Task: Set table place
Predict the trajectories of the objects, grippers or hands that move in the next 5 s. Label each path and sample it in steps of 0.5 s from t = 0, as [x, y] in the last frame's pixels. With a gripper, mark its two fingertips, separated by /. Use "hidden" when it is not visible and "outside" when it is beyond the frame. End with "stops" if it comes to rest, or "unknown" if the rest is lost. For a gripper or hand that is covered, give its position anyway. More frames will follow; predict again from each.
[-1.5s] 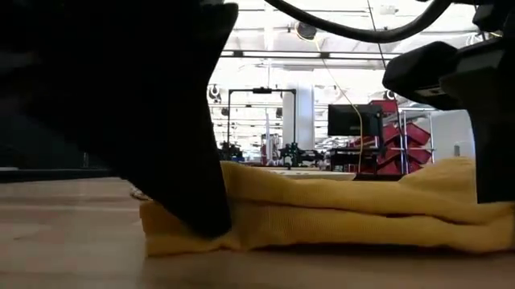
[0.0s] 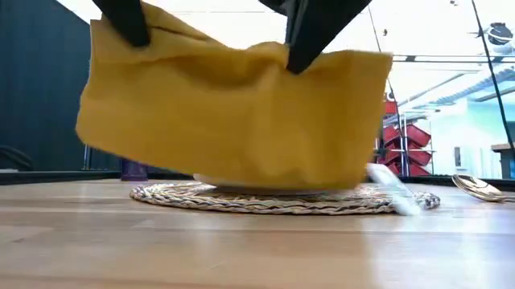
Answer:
yellow cloth napkin: [233, 112] [210, 107] [186, 102] [163, 96] [145, 127] [134, 121] [110, 138] [111, 143] [100, 140] [133, 161] [142, 169]
left gripper: [140, 44]/[145, 37] [134, 44]/[139, 37] [129, 44]/[133, 37] [123, 43]/[127, 37] [119, 82]/[124, 75] [113, 72]/[117, 67] [87, 97]/[91, 92] [89, 107]/[93, 101] [75, 108]/[80, 103] [124, 132]/[128, 127] [149, 146]/[153, 141]
right gripper: [295, 72]/[290, 63] [268, 75]/[264, 67] [242, 79]/[238, 71] [215, 82]/[212, 75] [180, 110]/[178, 104] [168, 114]/[166, 108] [153, 124]/[151, 118] [149, 129]/[148, 123] [144, 123]/[143, 116] [182, 158]/[179, 153] [199, 166]/[195, 161]

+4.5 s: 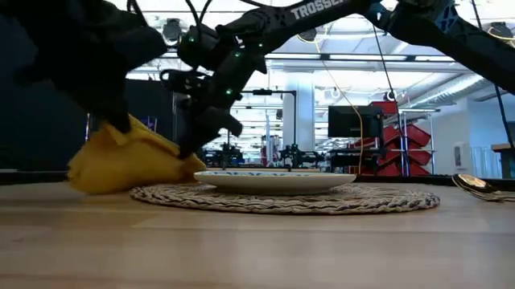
yellow cloth napkin: [133, 161] [142, 169] [140, 180] [140, 182] [140, 182] [140, 182] [140, 182] [140, 182] [128, 183] [116, 183] [109, 184]
left gripper: [124, 132]/[128, 127] [149, 146]/[153, 141] [117, 112]/[137, 106] [123, 96]/[141, 89] [113, 163]/[130, 162] [139, 172]/[148, 169] [142, 153]/[149, 151] [121, 177]/[130, 176] [132, 146]/[143, 145] [143, 116]/[156, 113] [167, 96]/[180, 91]
right gripper: [182, 158]/[179, 153] [199, 166]/[195, 161] [229, 131]/[227, 123] [210, 105]/[208, 99] [257, 120]/[255, 115] [219, 98]/[216, 92] [214, 72]/[208, 67] [226, 86]/[221, 82] [253, 82]/[249, 77] [281, 78]/[278, 73] [328, 84]/[326, 80]

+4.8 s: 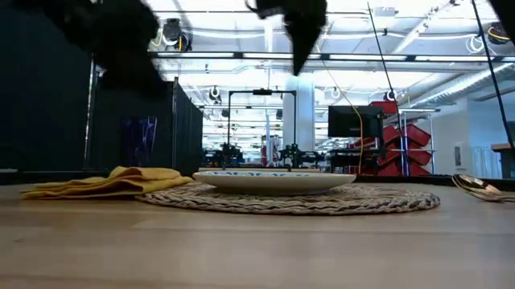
left gripper: [150, 98]/[163, 95] [194, 92]/[206, 84] [238, 86]/[249, 74] [276, 73]/[286, 58] [280, 54]/[289, 39] [268, 60]/[278, 48] [268, 80]/[276, 71] [254, 106]/[260, 98] [213, 125]/[219, 117] [189, 113]/[194, 107] [196, 127]/[203, 120]
right gripper: [297, 75]/[295, 70] [375, 96]/[373, 95] [453, 116]/[452, 120] [513, 132]/[513, 142] [456, 125]/[467, 142] [427, 132]/[435, 141] [401, 133]/[412, 142] [375, 137]/[389, 147] [337, 133]/[350, 146] [329, 81]/[341, 101] [427, 55]/[447, 67]

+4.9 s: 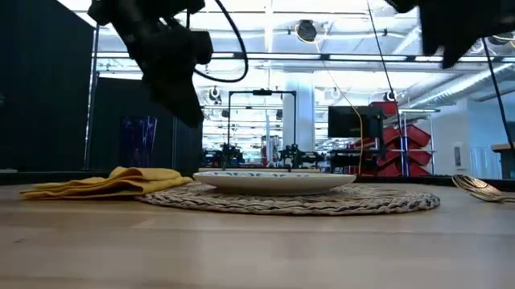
gold fork with green handle: [492, 193] [492, 193] [492, 193] [485, 193] [477, 193] [466, 123] [294, 138] [182, 136] [131, 139] [127, 165] [117, 186]
gold spoon with green handle: [488, 190] [488, 190] [488, 190] [481, 192] [473, 193] stops
left gripper: [196, 127]/[202, 120] [200, 125]/[207, 118] [204, 124]/[212, 115] [203, 124]/[210, 115] [201, 125]/[209, 116] [187, 123]/[193, 116] [146, 105]/[151, 100] [124, 105]/[129, 101] [116, 110]/[121, 106] [115, 111]/[120, 107] [123, 110]/[128, 105]
right gripper: [427, 55]/[447, 67] outside outside outside outside [476, 128]/[477, 131] [284, 133]/[289, 138] [177, 128]/[182, 133] [134, 130]/[140, 135] [138, 135]/[144, 147] [167, 115]/[173, 132]

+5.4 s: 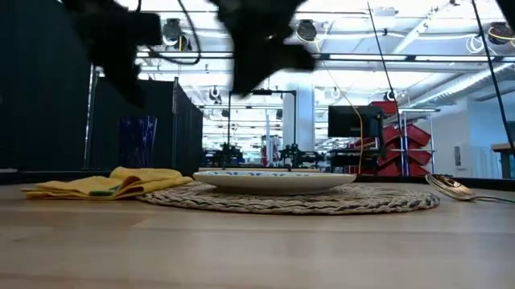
left gripper: [138, 108]/[144, 103] [220, 65]/[222, 45] [246, 57]/[250, 39] [266, 39]/[272, 23] [267, 36]/[274, 19] [262, 35]/[266, 18] [245, 47]/[249, 34] [238, 71]/[243, 57] [225, 87]/[228, 74] [195, 82]/[199, 74] [181, 83]/[186, 77]
right gripper: [235, 92]/[243, 96] [342, 79]/[352, 80] [380, 70]/[388, 71] [386, 55]/[394, 57] [336, 22]/[345, 31] [307, 2]/[317, 14] [282, 14]/[291, 25] [292, 38]/[303, 47] [351, 79]/[362, 85] [457, 140]/[471, 142] [498, 170]/[513, 170]

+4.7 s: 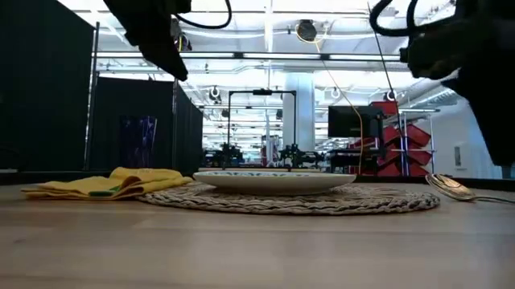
gold spoon with green handle: [472, 193] [470, 189] [468, 185] [463, 170] [412, 171] [389, 181] [391, 182] [390, 184] [387, 186] stops
left gripper: [183, 80]/[188, 74] [180, 85]/[185, 79] [178, 89]/[183, 84] [177, 93]/[181, 89] [180, 91]/[184, 86] [174, 100]/[179, 95] [171, 103]/[176, 99] stops
right gripper: [499, 165]/[513, 165] [497, 174]/[512, 174] [495, 183]/[508, 183] [482, 178]/[492, 177] [402, 169]/[410, 169] [371, 182]/[377, 182] [370, 184]/[378, 186] [394, 174]/[407, 176] [422, 162]/[442, 164] [482, 159]/[491, 161] [513, 182]/[513, 185]

